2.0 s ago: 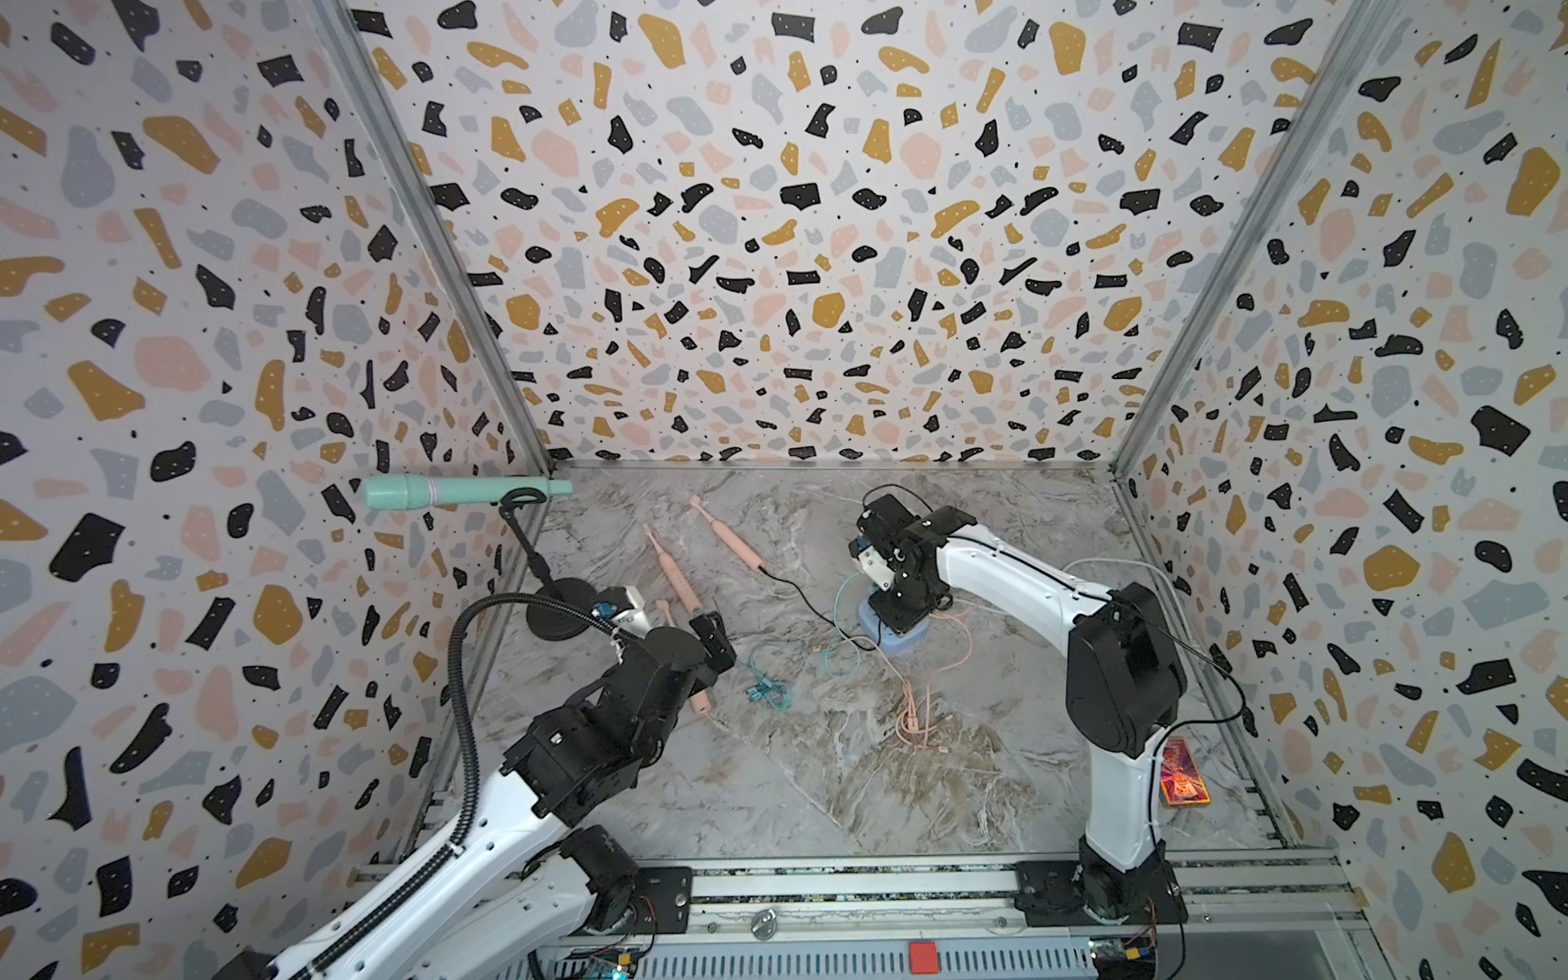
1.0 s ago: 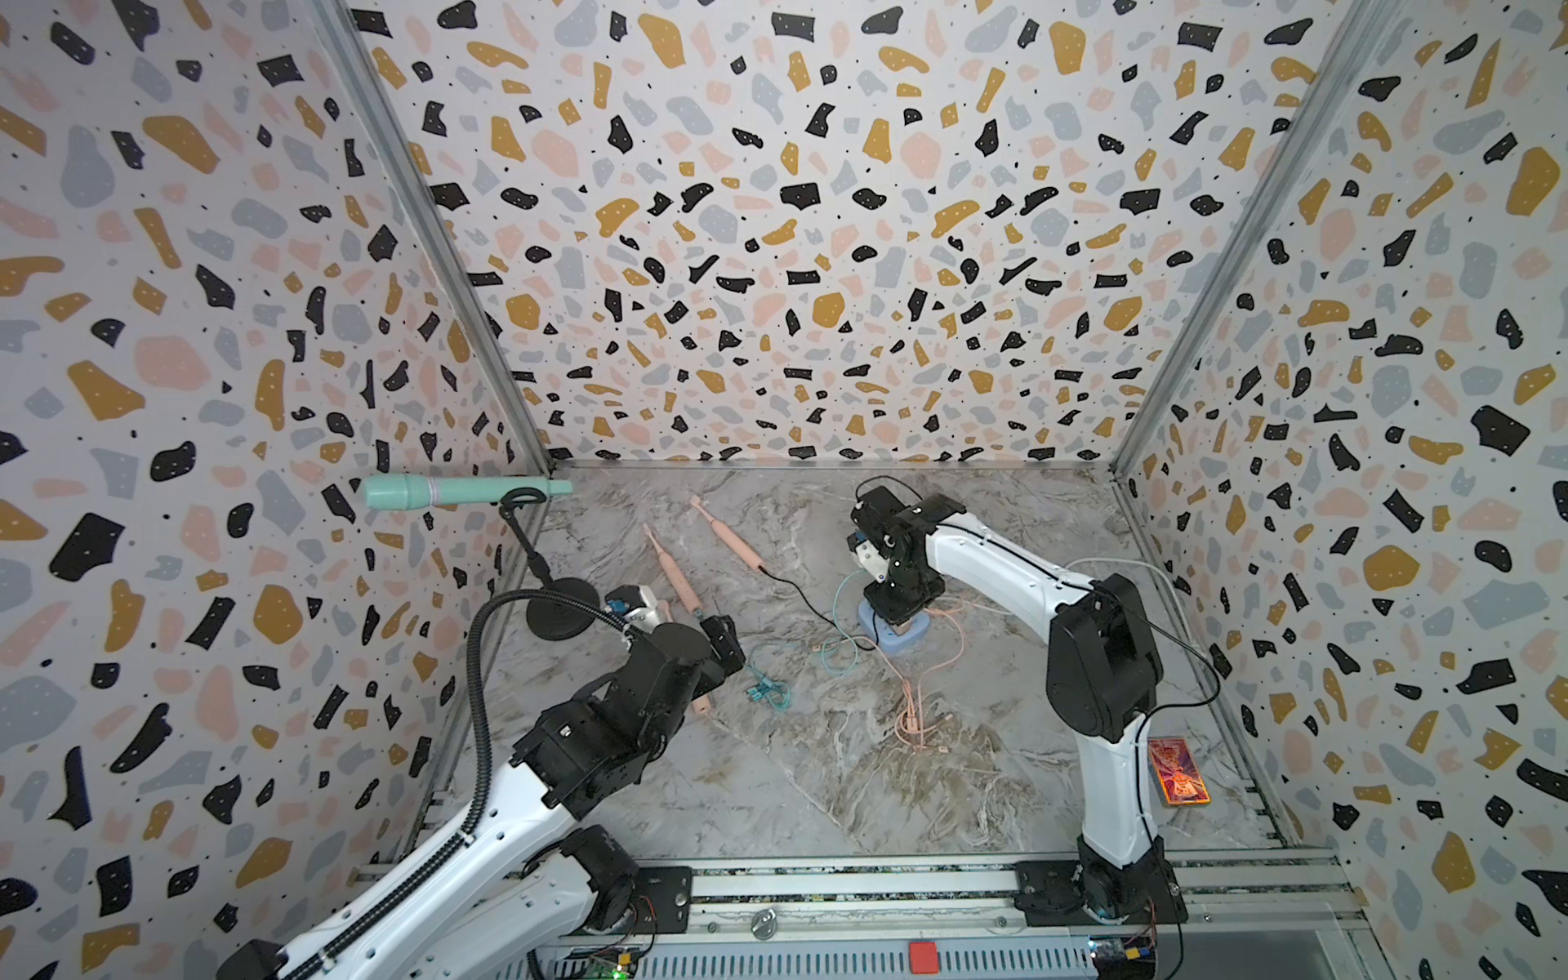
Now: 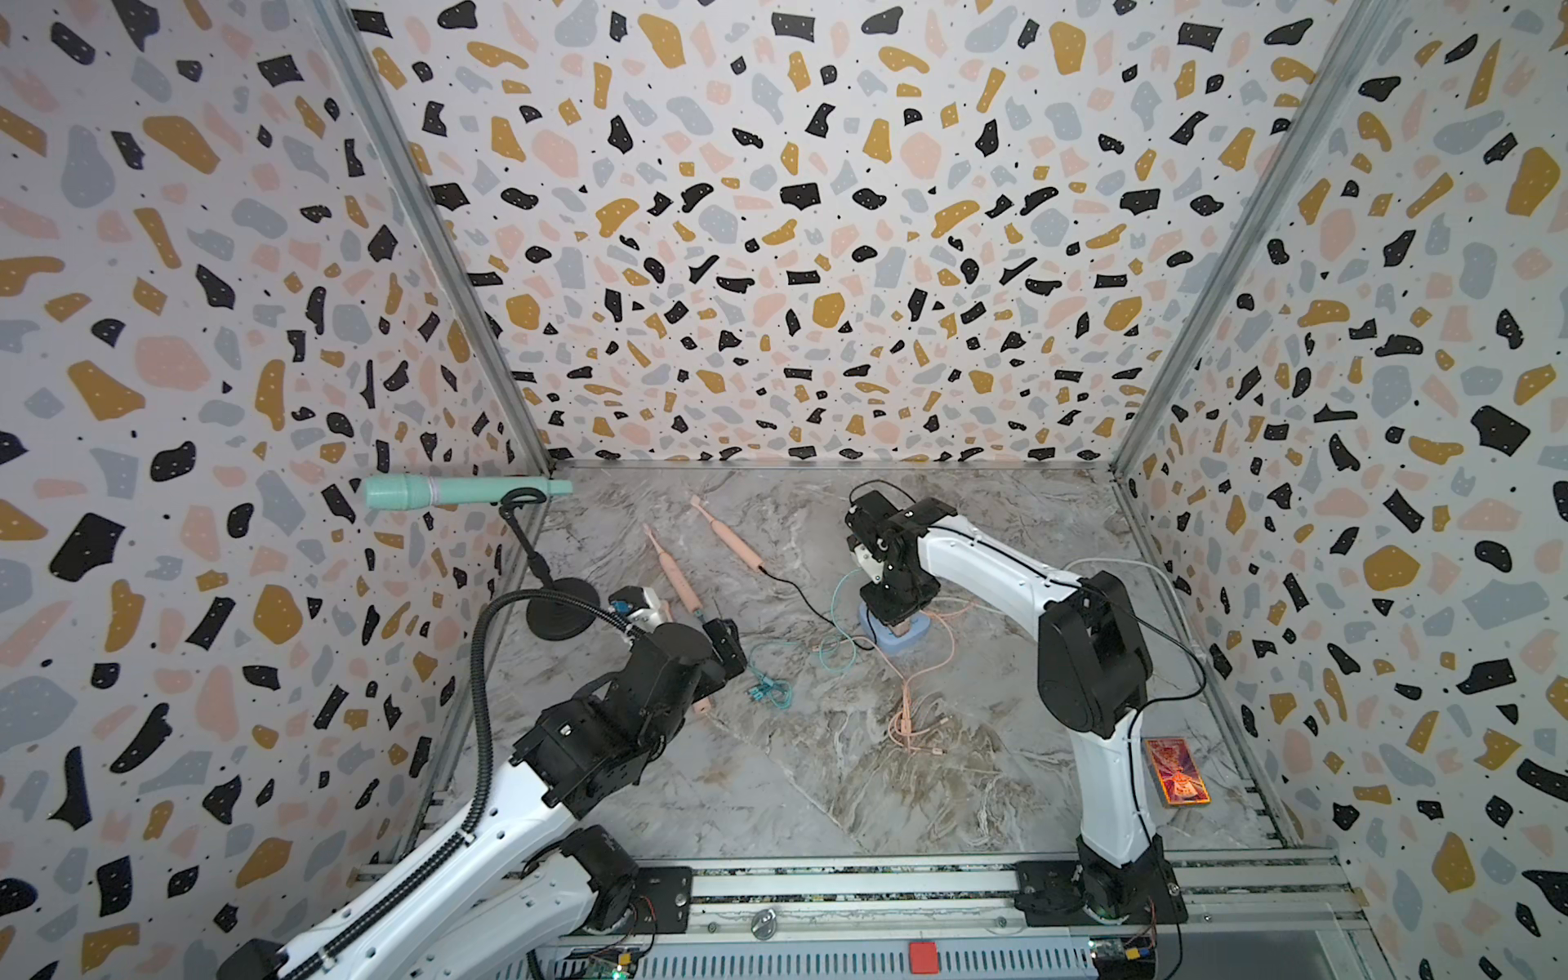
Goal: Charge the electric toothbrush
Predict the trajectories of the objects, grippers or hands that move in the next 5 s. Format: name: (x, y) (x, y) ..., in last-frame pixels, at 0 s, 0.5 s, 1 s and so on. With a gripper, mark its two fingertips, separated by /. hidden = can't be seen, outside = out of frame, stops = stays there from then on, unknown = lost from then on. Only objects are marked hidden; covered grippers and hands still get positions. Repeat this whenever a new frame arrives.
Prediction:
pink charging cable: (919, 691) (920, 692) (926, 698) (931, 703) (931, 699) (935, 698) (936, 698) (946, 723) (956, 772) (960, 773) (956, 741)
robot's right gripper: (889, 621)/(902, 612) (886, 611)/(920, 590) (912, 615)/(953, 594) (880, 711)/(906, 690) (879, 676)/(896, 664) (893, 665)/(894, 664) (906, 688)/(907, 688) (927, 736)/(929, 735) (871, 783)/(893, 760) (916, 825)/(948, 803) (944, 852)/(944, 852)

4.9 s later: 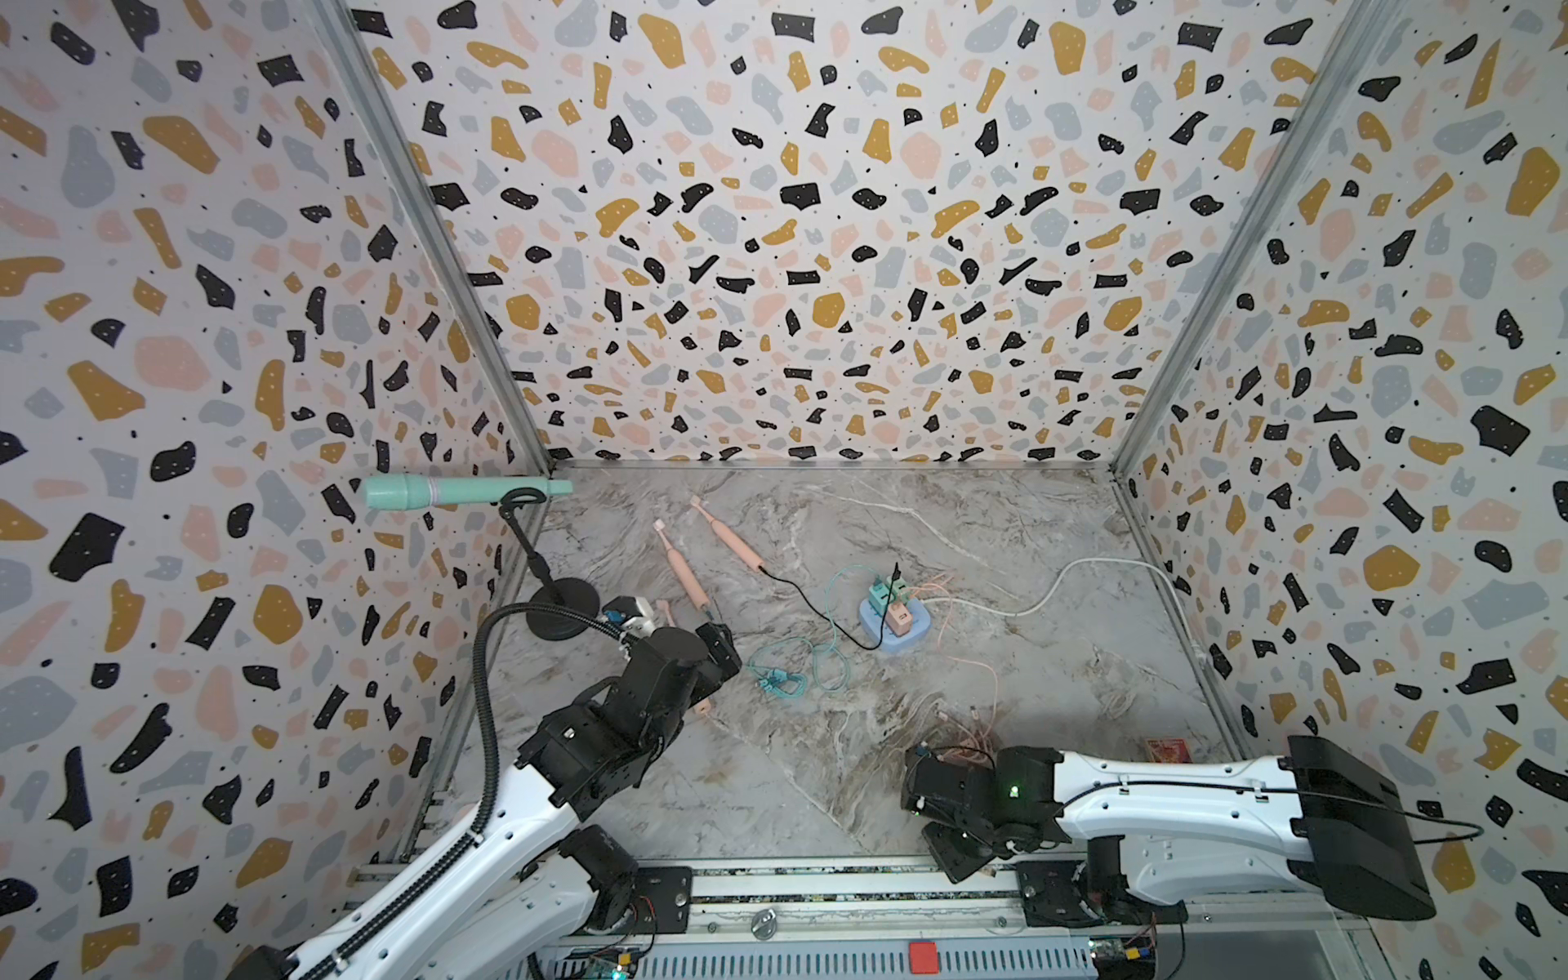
pink charging cable: (968, 750) (911, 706) (877, 661) (871, 664) (870, 664) (868, 674) (878, 689) (892, 706) stops
robot's left gripper: (667, 669)/(723, 631) (724, 677)/(767, 650) (773, 676)/(787, 666) (793, 671)/(803, 670) (796, 672)/(799, 672) (791, 671)/(792, 671) (822, 679)/(822, 679) (830, 713)/(831, 714) stops
robot's right gripper: (943, 857)/(955, 849) (842, 700)/(843, 700) (822, 615)/(823, 616) (810, 626)/(811, 626) (808, 629)/(809, 629) (802, 627)/(820, 634) (873, 640)/(897, 608) (842, 711)/(846, 678) (848, 734)/(842, 703) (840, 738)/(836, 724) (839, 734)/(837, 724)

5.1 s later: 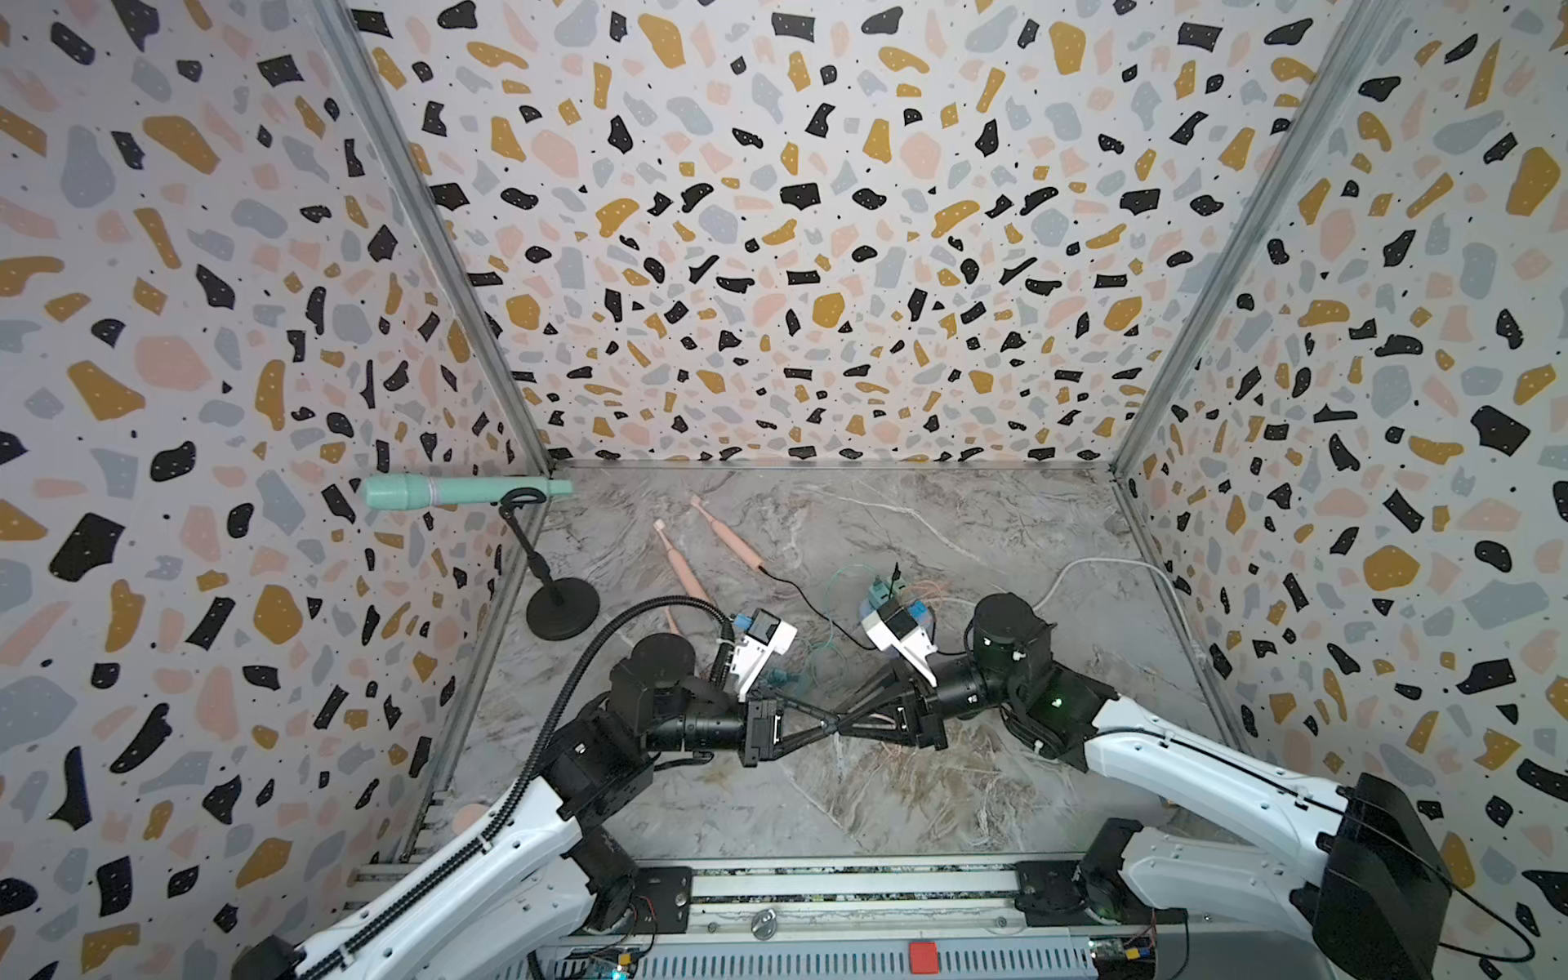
pink charging cable: (892, 710) (892, 710) (892, 710) (892, 710) (897, 710) (919, 712) (921, 729) stops
robot's left gripper: (834, 723)/(835, 723) (835, 722)/(835, 722) (835, 716)/(835, 717) (836, 716)/(837, 716) (806, 688)/(833, 701) (697, 652)/(741, 624) (649, 704)/(694, 668) (655, 678)/(692, 654) (658, 676)/(686, 662) stops
robot's right gripper: (839, 731)/(836, 721) (841, 728)/(837, 717) (845, 730)/(841, 719) (842, 720)/(842, 719) (848, 701)/(848, 699) (863, 693)/(863, 691) (833, 736)/(834, 734) (824, 751)/(824, 749) stops

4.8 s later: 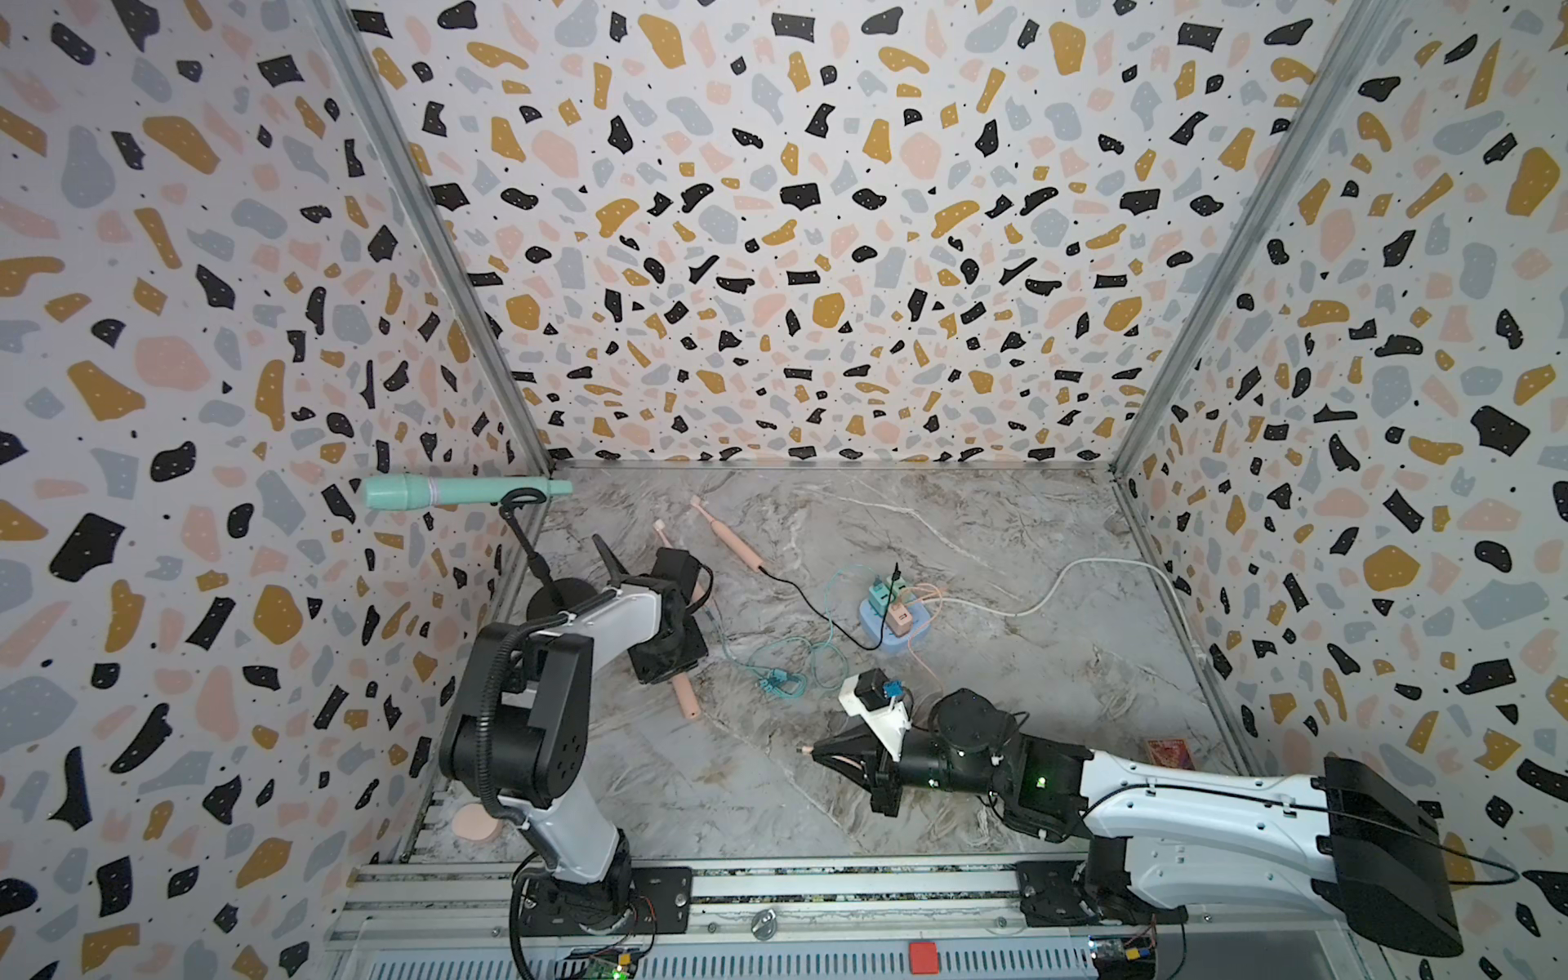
pink electric toothbrush: (679, 671) (689, 676) (717, 623) (721, 591) (712, 593) stops
pink charging cable: (916, 735) (916, 735) (916, 735) (905, 717) (884, 697) (874, 693) (868, 693) (862, 693) stops
robot's left gripper: (669, 677)/(682, 671) (681, 682)/(694, 675) (717, 627)/(722, 616) (724, 578)/(721, 571) (715, 590)/(711, 584) stops
robot's right gripper: (813, 755)/(814, 753) (816, 755)/(816, 753) (827, 738)/(827, 737) (822, 695)/(823, 694) (809, 655)/(809, 654) (788, 652)/(789, 652) (784, 648)/(784, 648) (784, 648)/(784, 648) stops

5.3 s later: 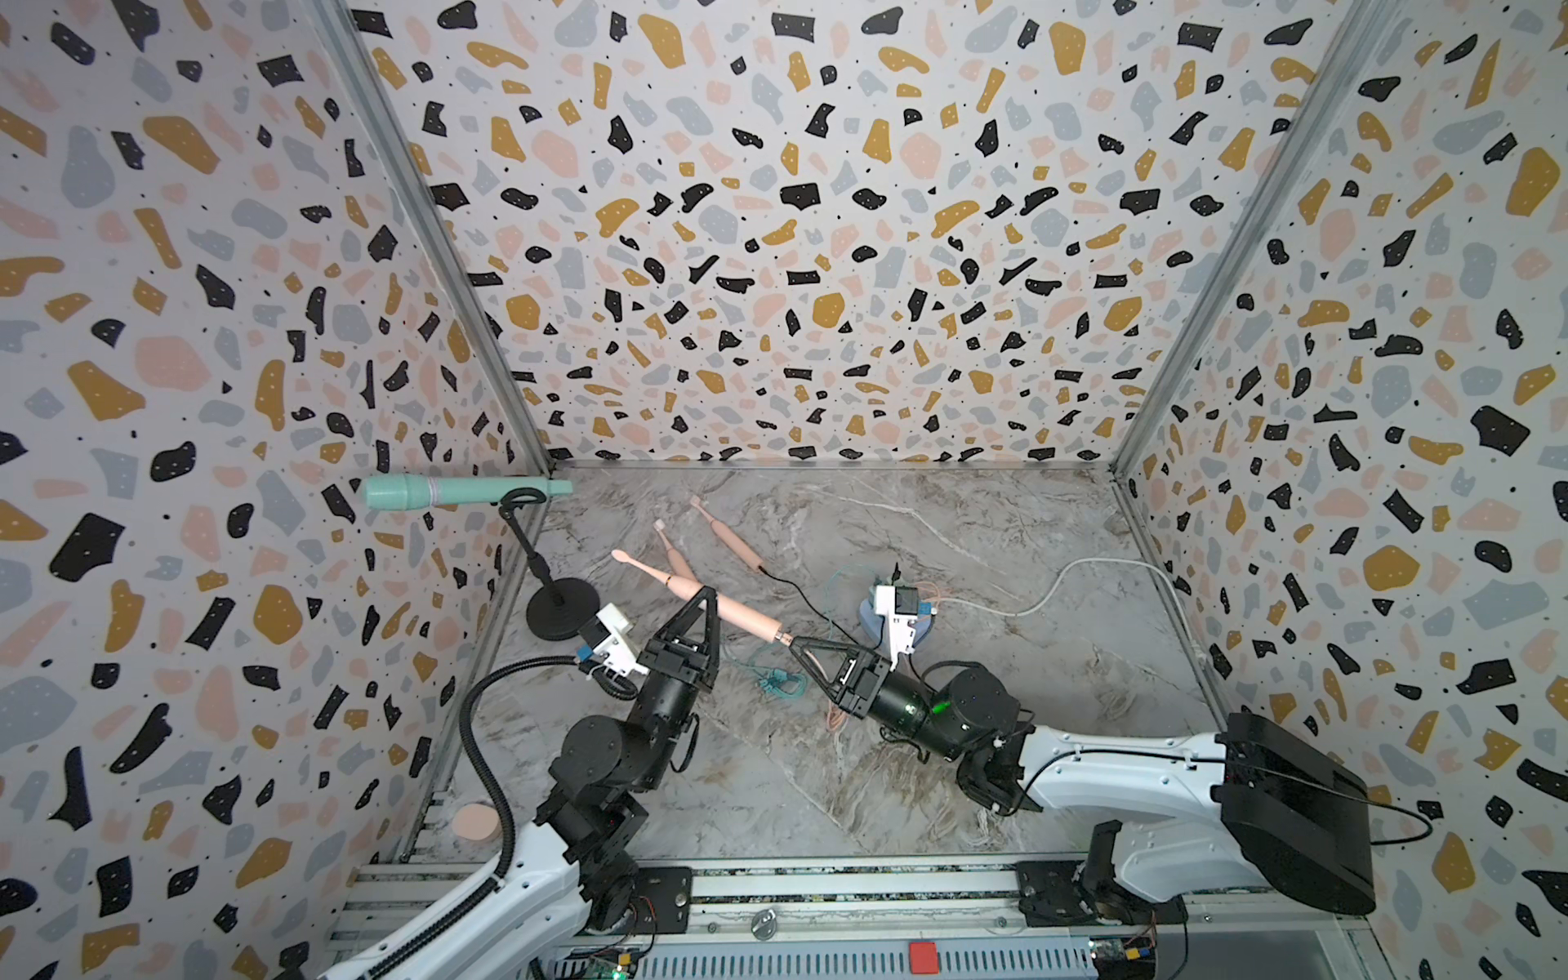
robot's left gripper: (719, 597)/(716, 593) (727, 604)/(724, 600) (730, 606)/(728, 601) (727, 603)/(724, 599) (722, 603)/(721, 598) (717, 600)/(715, 596) (712, 593)/(710, 589) (706, 587)/(705, 583) (713, 581)/(712, 578) (730, 605)/(730, 601) (730, 634)/(736, 621)
robot's right gripper: (795, 639)/(795, 639) (803, 646)/(803, 646) (801, 649)/(801, 649) (798, 643)/(798, 643) (793, 640)/(793, 640) (788, 633)/(788, 634) (782, 623)/(782, 623) (779, 616)/(779, 616) (770, 640)/(770, 640) (775, 673)/(775, 673) (785, 662)/(785, 662)

